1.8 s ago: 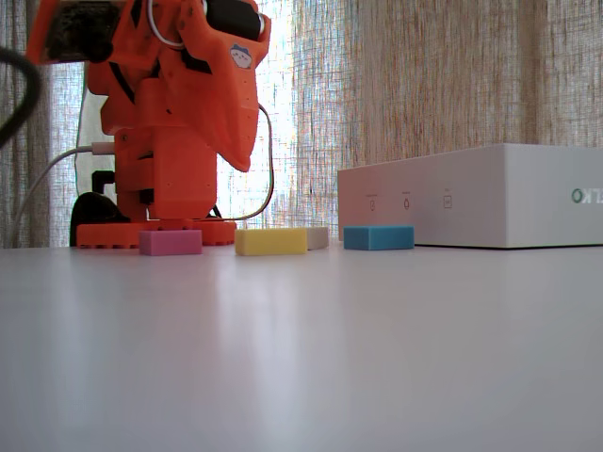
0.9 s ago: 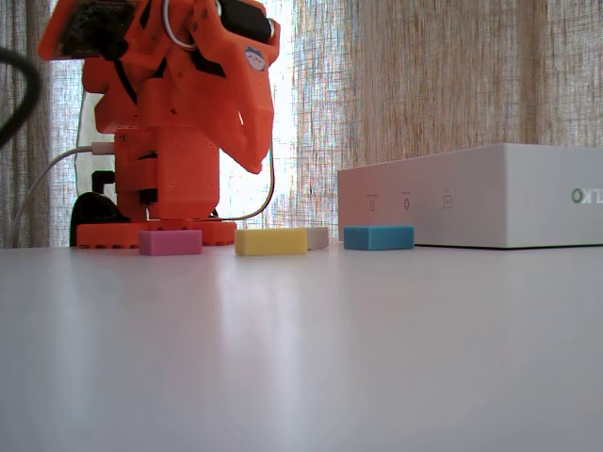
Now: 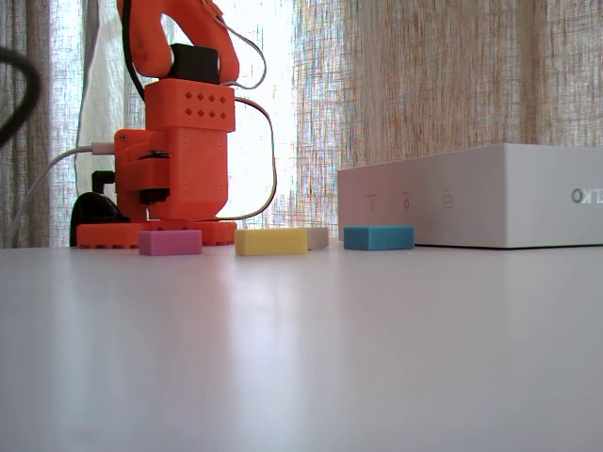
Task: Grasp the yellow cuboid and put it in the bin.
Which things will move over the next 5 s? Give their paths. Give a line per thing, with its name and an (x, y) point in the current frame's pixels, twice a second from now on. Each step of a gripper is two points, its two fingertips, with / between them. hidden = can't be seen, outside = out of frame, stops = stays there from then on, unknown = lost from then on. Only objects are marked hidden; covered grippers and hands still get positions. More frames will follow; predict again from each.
yellow cuboid: (271, 242) (271, 242) (271, 242) (271, 242) (271, 242) (281, 202) (301, 115) (319, 34) (520, 27) hidden hidden
orange robot gripper: outside outside (280, 199)/(326, 185) (269, 219)/(310, 212) (265, 235)/(303, 237) (269, 201)/(306, 207) (287, 111)/(329, 116) (303, 26)/(351, 31) (497, 52)/(527, 16) (440, 127)/(483, 111) (497, 66)/(512, 53)

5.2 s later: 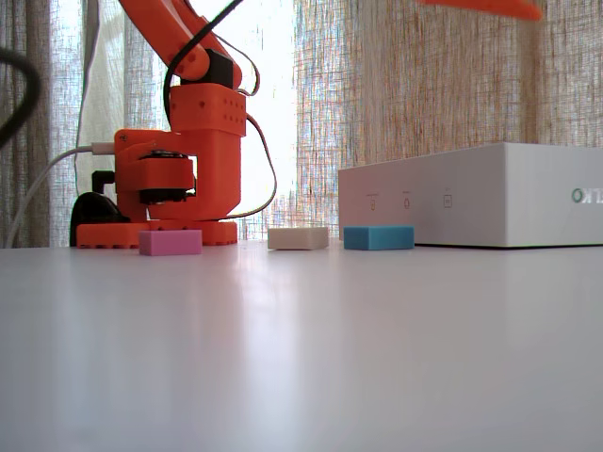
orange robot gripper: (540, 16)/(537, 0) (350, 39)/(350, 0) (261, 115)/(269, 81) (255, 172)/(258, 167) stops

